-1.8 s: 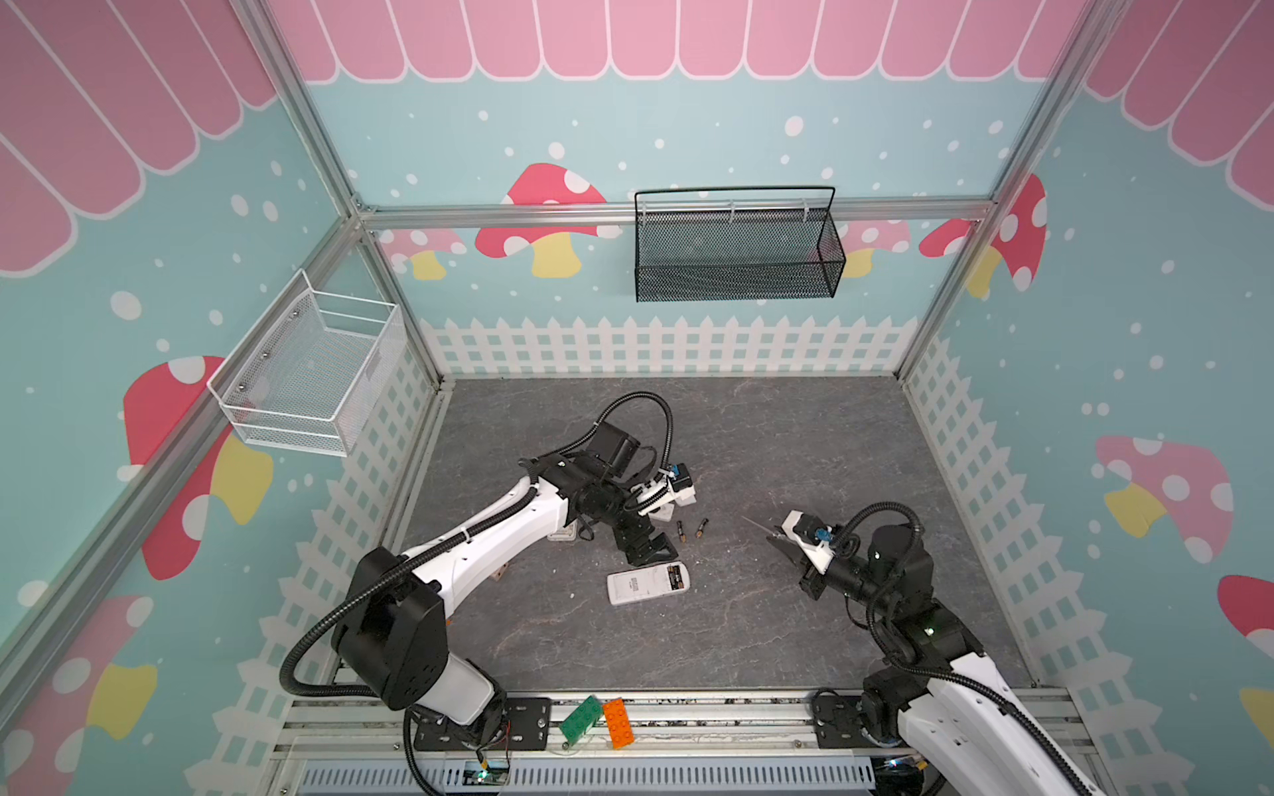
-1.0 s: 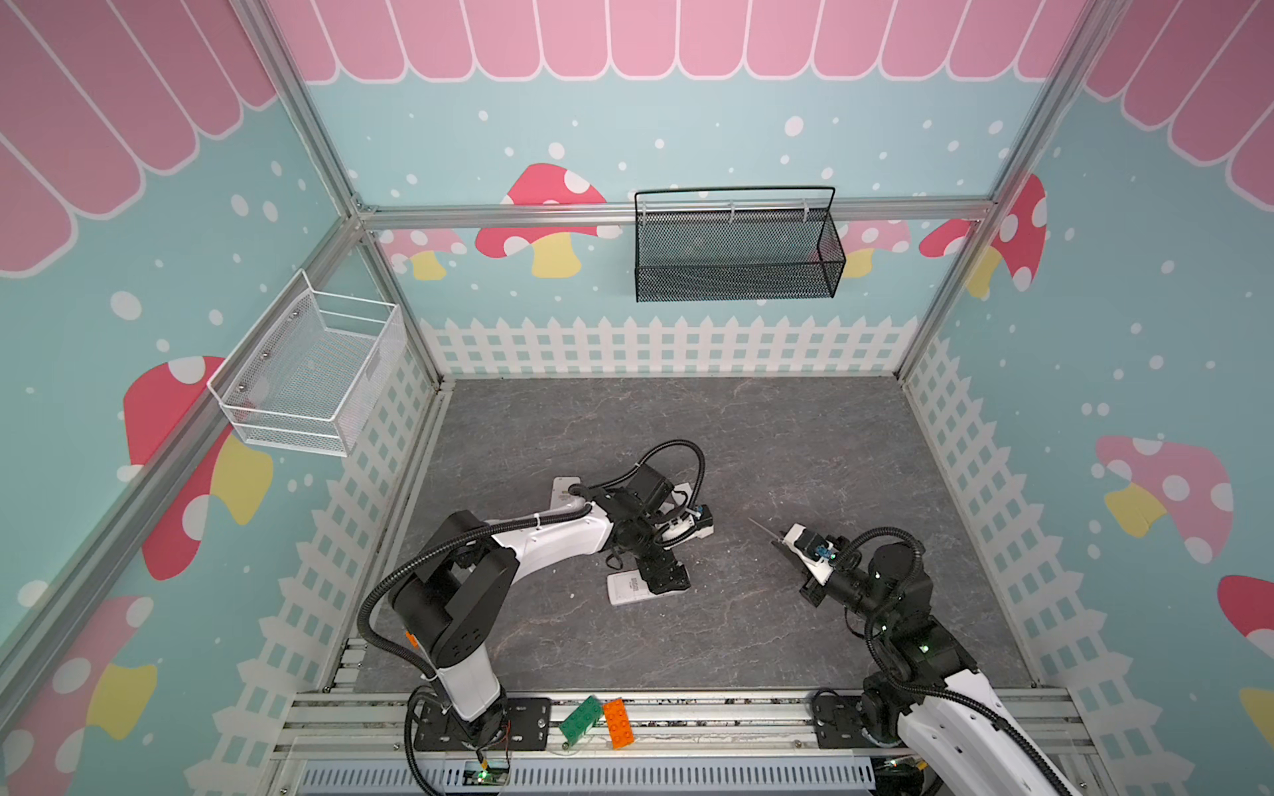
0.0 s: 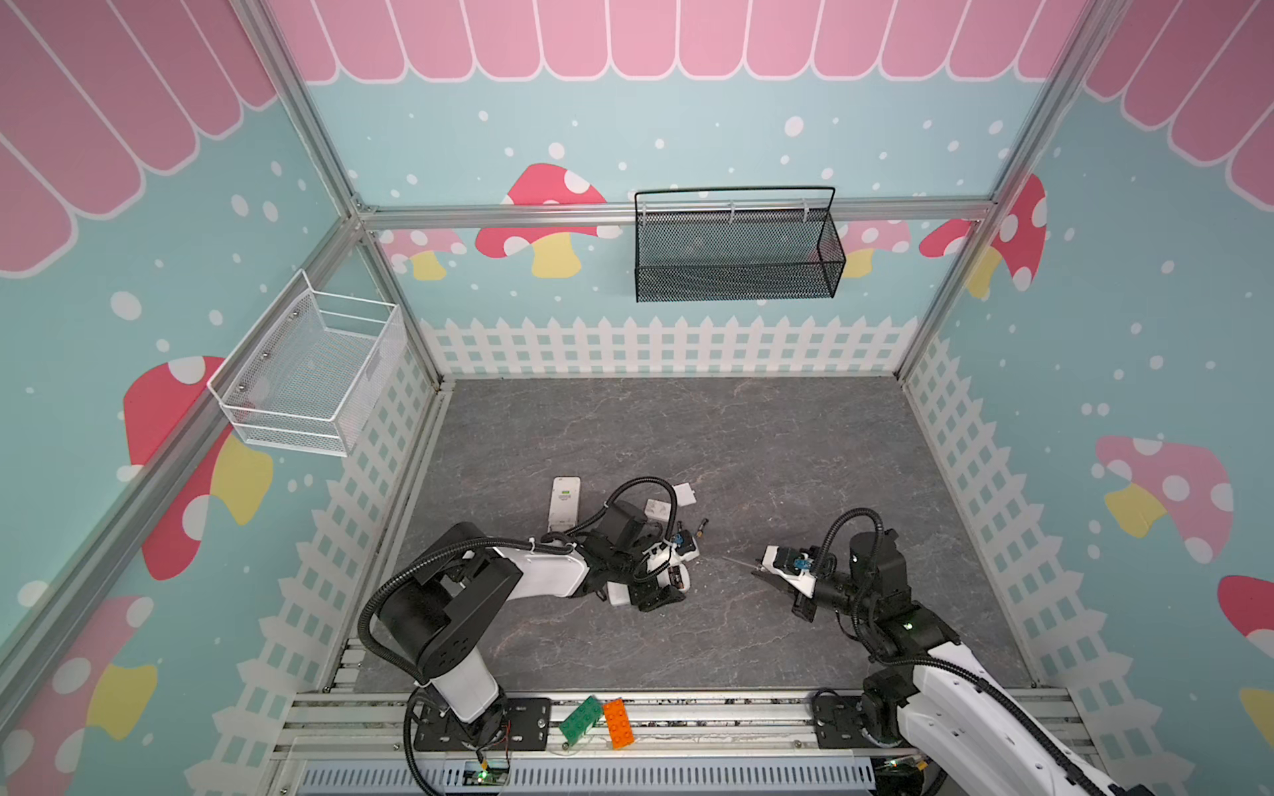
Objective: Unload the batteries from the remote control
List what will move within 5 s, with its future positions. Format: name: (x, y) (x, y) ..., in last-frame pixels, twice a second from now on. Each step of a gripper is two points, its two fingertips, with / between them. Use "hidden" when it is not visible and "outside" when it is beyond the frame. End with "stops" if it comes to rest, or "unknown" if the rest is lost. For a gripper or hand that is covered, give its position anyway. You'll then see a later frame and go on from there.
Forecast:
thin screwdriver: (758, 567) (741, 585) (734, 592) (730, 592) (726, 590) (723, 585) stops
robot's right gripper: (753, 571)/(756, 563) (736, 595)/(736, 586) (728, 601)/(728, 593) (725, 599)/(725, 590) (720, 601)/(720, 593) (718, 581)/(718, 573) (713, 579)/(714, 571) (712, 579)/(712, 571) stops

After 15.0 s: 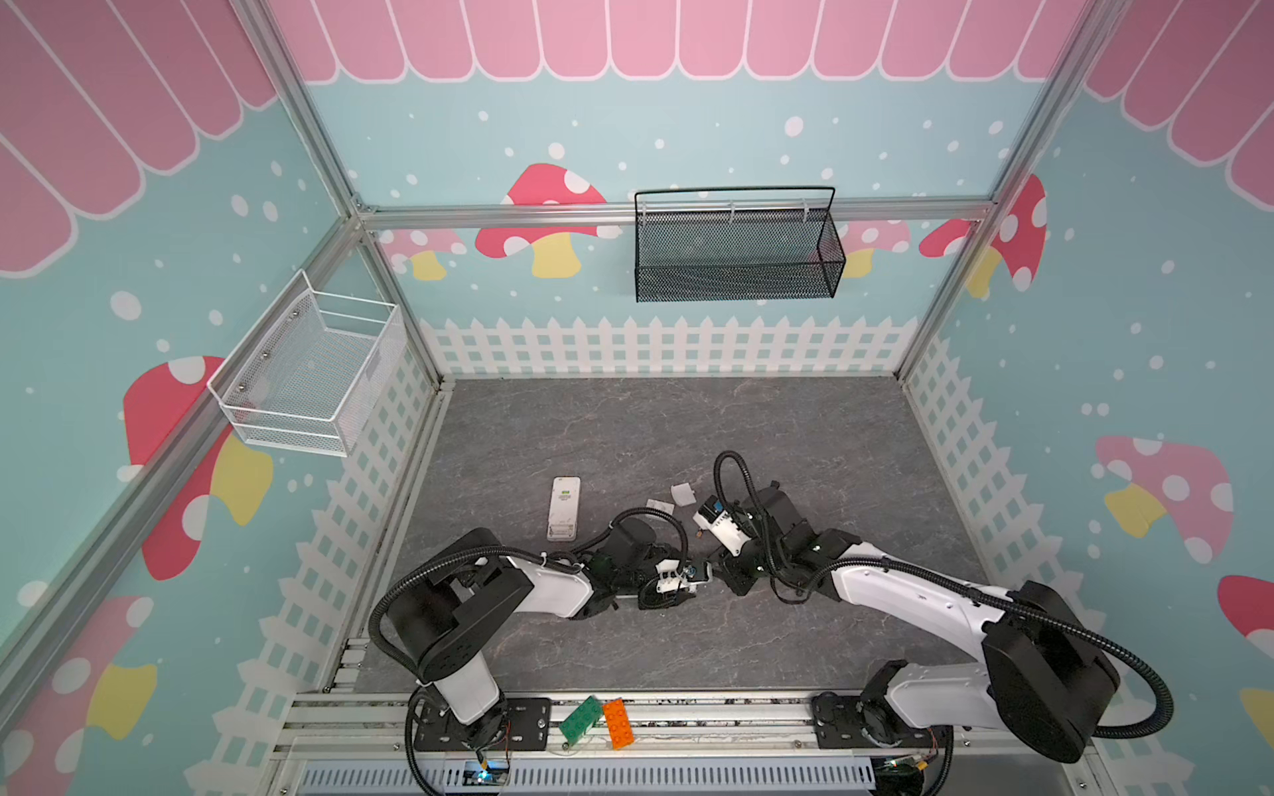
thin screwdriver: (711, 573) (699, 563) (703, 555) (719, 557) (737, 561) (741, 555) (729, 566) (720, 579) stops
robot's left gripper: (690, 566)/(692, 595) (680, 561)/(684, 589) (684, 563)/(687, 591) (690, 570)/(691, 599) (694, 561)/(693, 614) (677, 541)/(683, 591) (643, 560)/(645, 611) (635, 570)/(635, 607) stops
robot's right gripper: (704, 566)/(708, 561) (691, 561)/(696, 558) (691, 558)/(695, 558) (706, 562)/(712, 562) (726, 555)/(730, 551) (726, 548)/(730, 543) (718, 571)/(719, 564) (712, 581)/(712, 575) (712, 578)/(713, 572) (712, 586)/(712, 579) (707, 574)/(708, 568)

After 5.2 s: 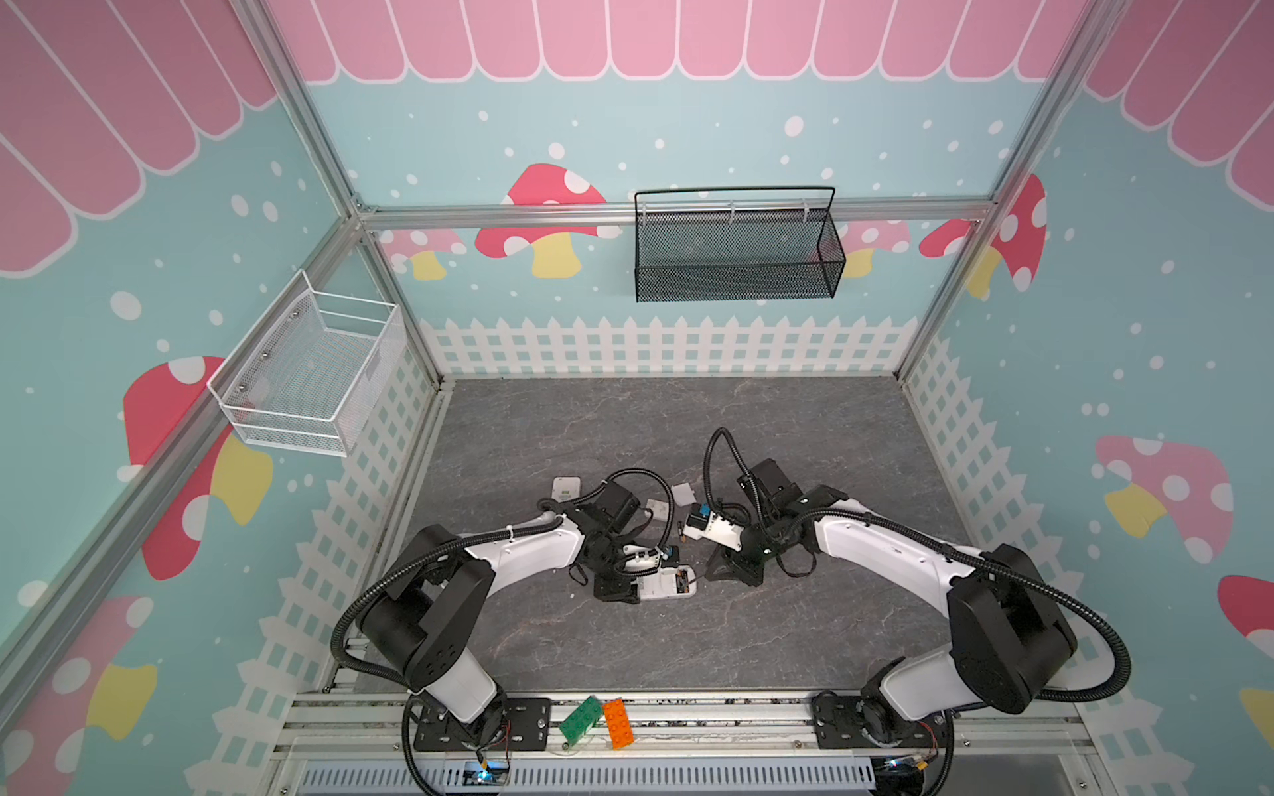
white remote control: (655, 583) (655, 583) (655, 583) (654, 583) (653, 583) (648, 577) (639, 567) (640, 566) (643, 567) (623, 551) (623, 550)
thin screwdriver: (717, 575) (717, 578) (717, 579) (716, 587) (715, 595) (709, 589) (699, 577) (699, 570) (701, 563) (683, 549) (676, 548)
robot's left gripper: (636, 573)/(636, 599) (636, 573)/(636, 599) (637, 573)/(636, 599) (637, 573)/(636, 599) (637, 573)/(636, 599) (631, 568)/(635, 594) (622, 560)/(632, 583) (624, 563)/(634, 586) (622, 561)/(632, 585) (607, 533)/(618, 558) (605, 527)/(615, 551)
robot's right gripper: (708, 576)/(709, 570) (710, 583)/(711, 576) (709, 585)/(710, 578) (708, 588)/(708, 580) (707, 592)/(709, 584) (704, 581)/(706, 573) (695, 565)/(698, 557) (693, 538)/(696, 531) (701, 536)/(705, 529) (676, 539)/(682, 534) (666, 542)/(672, 538)

